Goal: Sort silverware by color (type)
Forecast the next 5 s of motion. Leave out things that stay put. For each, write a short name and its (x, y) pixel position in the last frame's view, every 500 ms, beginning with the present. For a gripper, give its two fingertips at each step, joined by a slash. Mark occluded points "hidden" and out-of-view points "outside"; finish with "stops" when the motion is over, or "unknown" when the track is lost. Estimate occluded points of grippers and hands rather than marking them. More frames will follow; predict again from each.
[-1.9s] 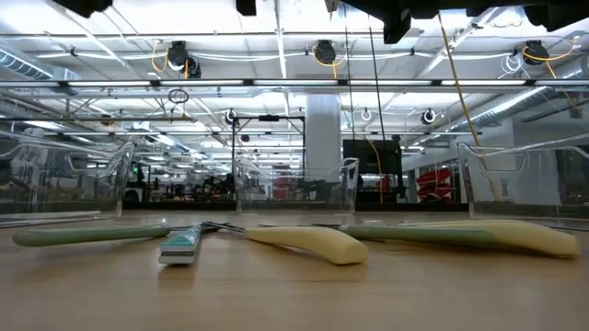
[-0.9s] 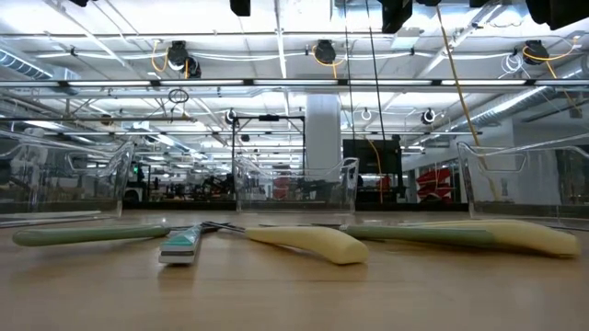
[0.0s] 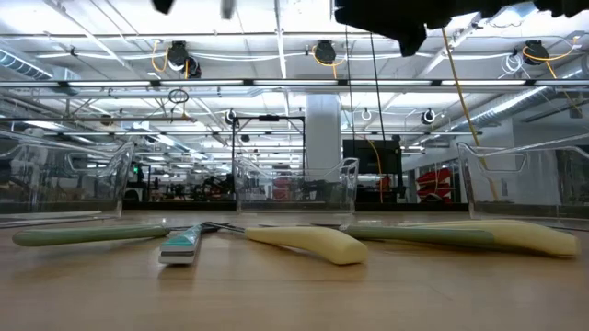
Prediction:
silver knife with grey handle: (228, 6) (155, 38) (95, 76) (68, 94) (42, 112) (31, 132) (26, 170) (30, 206) (37, 219) stops
robot's left gripper: outside (158, 48)/(158, 44) (66, 96)/(67, 94) outside outside outside outside outside outside (44, 117)/(45, 115) (126, 75)/(125, 69)
robot's right gripper: outside/(330, 16) (361, 9)/(359, 24) (361, 10)/(360, 25) (363, 16)/(362, 30) (363, 17)/(362, 31) (363, 17)/(362, 31) (363, 17)/(362, 31) (363, 17)/(362, 31) (363, 17)/(362, 31) (374, 43)/(373, 57) (346, 68)/(346, 82)

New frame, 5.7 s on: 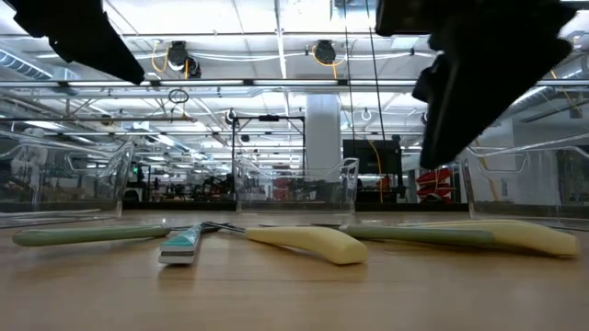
knife with teal and white handle: (185, 243) (185, 243) (185, 243) (185, 243) (185, 243) (185, 243) (185, 243) (185, 243) (178, 241) (175, 248) (212, 251)
robot's left gripper: (144, 81)/(144, 75) (152, 72)/(151, 65) (152, 72)/(152, 64) (156, 66)/(155, 58) (151, 79)/(149, 71) (145, 77)/(142, 69) stops
robot's right gripper: (424, 155)/(416, 162) (501, 208)/(485, 209) (483, 196)/(470, 197) (364, 117)/(364, 135) (269, 99)/(280, 119) (176, 156)/(199, 158) (180, 204)/(204, 199) (185, 207)/(208, 202) (184, 234)/(207, 225) (185, 242)/(205, 230) (201, 215)/(224, 207)

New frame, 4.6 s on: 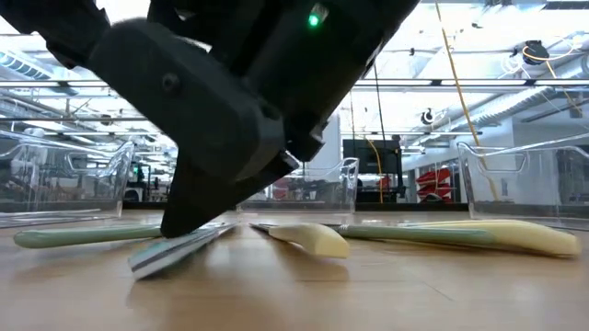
knife with teal and white handle: (175, 249) (218, 250) (231, 249) (244, 244) (267, 236) (318, 126) (379, 28) hidden hidden (416, 5) hidden
green-handled knife: (110, 234) (110, 234) (110, 234) (102, 234) (88, 234) stops
yellow-handled knife: (307, 237) (307, 237) (307, 237) (323, 235) (348, 231) stops
robot's left gripper: (142, 80)/(139, 72) (141, 79)/(138, 71) (141, 79)/(138, 71) (141, 79)/(138, 71) (146, 81)/(142, 74) (163, 87)/(160, 83) (189, 43)/(187, 36) (204, 11)/(203, 4) (208, 17)/(207, 10) (239, 33)/(239, 27) outside
robot's right gripper: (183, 241)/(203, 229) (195, 203)/(221, 196) (203, 207)/(248, 197) (230, 281)/(258, 262) (258, 259)/(261, 256) (290, 124)/(291, 123) (368, 31)/(368, 31) outside (407, 15)/(407, 16) outside outside

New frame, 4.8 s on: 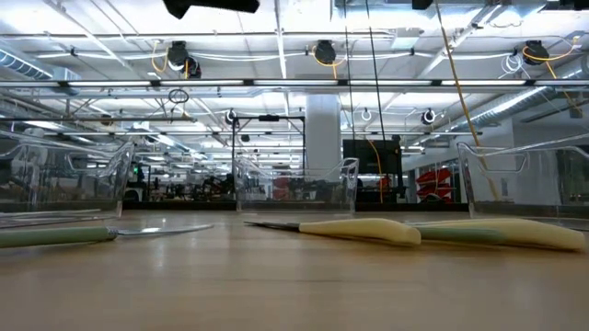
knife with teal and white handle: hidden hidden hidden hidden hidden hidden hidden hidden (147, 42) (106, 52) (44, 61)
robot's left gripper: (258, 8)/outside outside outside outside outside outside outside outside (172, 58)/(173, 55) (69, 89)/(70, 88) outside

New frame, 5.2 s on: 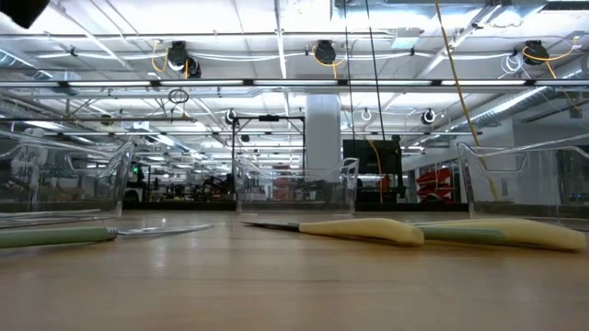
knife with teal and white handle: (20, 63) hidden hidden hidden hidden (12, 184) (29, 208) (47, 215) stops
robot's left gripper: outside outside outside outside outside outside outside outside (148, 26)/(144, 26) outside outside
robot's right gripper: outside outside outside outside outside outside outside outside outside outside (402, 137)/(398, 143)

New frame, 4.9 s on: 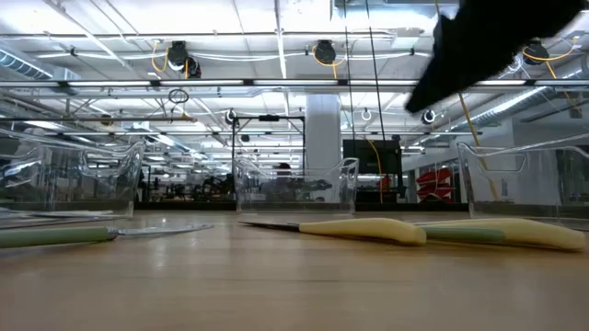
yellow-handled knife: (348, 229) (346, 229) (340, 229) (339, 228) (322, 228) (296, 229) (283, 208) (294, 159) (313, 114) (317, 93) (315, 116)
robot's left gripper: outside outside (199, 20)/(196, 19) (199, 20)/(196, 19) (199, 20)/(196, 19) (199, 20)/(196, 18) (199, 19)/(197, 18) (202, 22)/(200, 21) (204, 21)/(199, 23) (208, 30)/(198, 37) (178, 54)/(169, 55)
robot's right gripper: (397, 97)/(395, 107) (367, 210)/(368, 207) (356, 209)/(357, 207) (350, 183)/(357, 183) (345, 232)/(353, 227) (329, 243)/(335, 238) (327, 226)/(331, 222) (334, 152)/(337, 151) (344, 111)/(347, 110) (342, 87)/(345, 85) (337, 121)/(339, 118)

